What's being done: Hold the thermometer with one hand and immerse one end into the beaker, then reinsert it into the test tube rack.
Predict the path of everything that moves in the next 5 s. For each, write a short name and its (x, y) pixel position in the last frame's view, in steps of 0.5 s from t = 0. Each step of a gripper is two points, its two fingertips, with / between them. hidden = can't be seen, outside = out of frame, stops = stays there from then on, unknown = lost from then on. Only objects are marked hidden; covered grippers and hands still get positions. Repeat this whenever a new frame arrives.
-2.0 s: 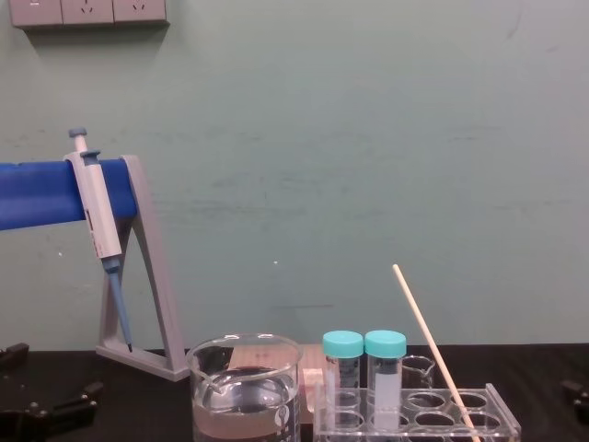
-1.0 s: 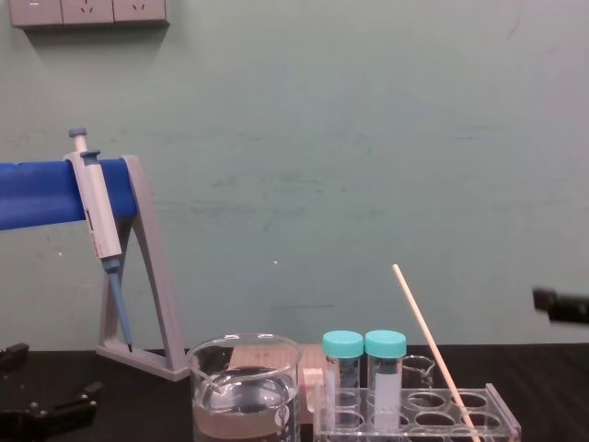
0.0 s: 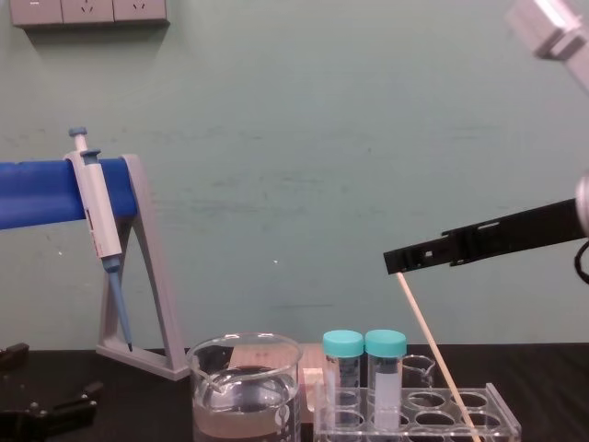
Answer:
wooden stick thermometer: (442, 367) (442, 367) (442, 367) (442, 367) (442, 367) (444, 366) (447, 365) (450, 350) (450, 279) (458, 175) (390, 113)
right gripper: (388, 263)/(445, 241) (385, 293)/(431, 270) (385, 309)/(426, 285) (389, 310)/(425, 289) (394, 309)/(423, 291) (403, 306)/(421, 294) (414, 303)/(419, 298) (420, 285)/(424, 281) (434, 209)/(440, 205) (454, 103)/(459, 101) (387, 34)/(393, 34)

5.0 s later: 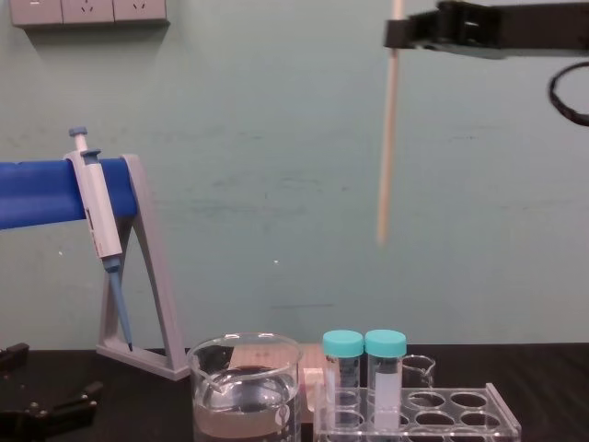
wooden stick thermometer: (390, 113) (302, 120) (279, 167) (256, 215) (246, 244) (239, 263) (238, 275) (239, 287) (240, 298) stops
right gripper: (387, 34)/(393, 34) (297, 38)/(303, 38) (272, 89)/(277, 89) (246, 141)/(252, 141) (235, 173)/(241, 172) (227, 193)/(233, 192) (226, 207)/(232, 205) (226, 220)/(232, 218) (226, 233)/(233, 230) stops

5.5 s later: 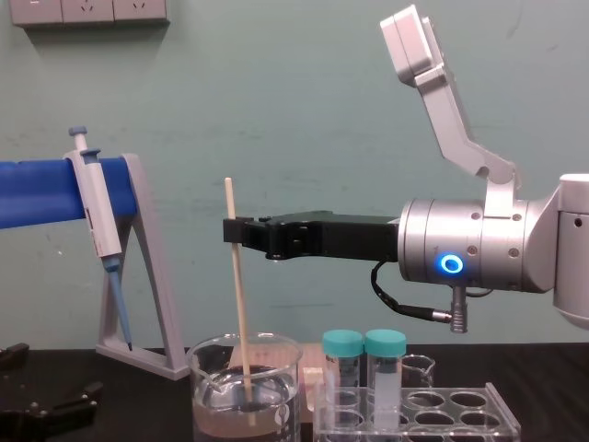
wooden stick thermometer: (240, 296) (240, 296) (240, 296) (240, 296) (240, 296) (240, 296) (240, 296) (240, 296) (239, 292) (233, 267) (250, 218)
right gripper: (226, 231)/(233, 228) (226, 231)/(233, 228) (226, 231)/(233, 228) (226, 231)/(233, 228) (226, 231)/(233, 228) (226, 231)/(233, 228) (226, 231)/(233, 228) (226, 231)/(233, 228) (226, 226)/(232, 224) (222, 203)/(229, 201) (243, 150)/(249, 148)

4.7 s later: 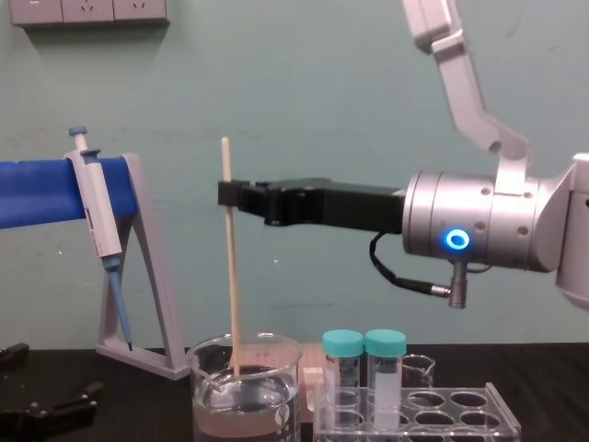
wooden stick thermometer: (231, 258) (263, 192) (369, 189) (458, 200) (482, 261) (478, 285) (475, 270) (467, 281) (457, 300) (458, 312) (459, 324)
right gripper: (221, 193)/(227, 192) (258, 121)/(263, 120) (365, 115)/(371, 114) (455, 123)/(461, 122) (475, 184)/(481, 183) (469, 212)/(476, 210) (466, 201)/(474, 199) (457, 213)/(464, 211) (446, 233)/(454, 231) (447, 246)/(454, 244) (447, 259)/(454, 256)

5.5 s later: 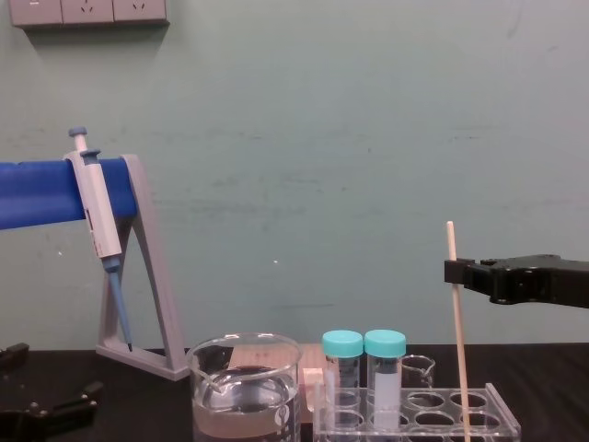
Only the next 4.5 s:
wooden stick thermometer: (459, 336) (463, 335) (463, 342) (461, 351) (461, 360) (461, 366) stops
right gripper: (447, 272)/(455, 269) (433, 272)/(462, 266) (428, 274)/(465, 265) (424, 275)/(468, 264) (421, 276)/(470, 263) (439, 267)/(492, 255) (489, 265)/(551, 255) (517, 295)/(582, 286) (504, 312)/(572, 299) (504, 309)/(572, 296)

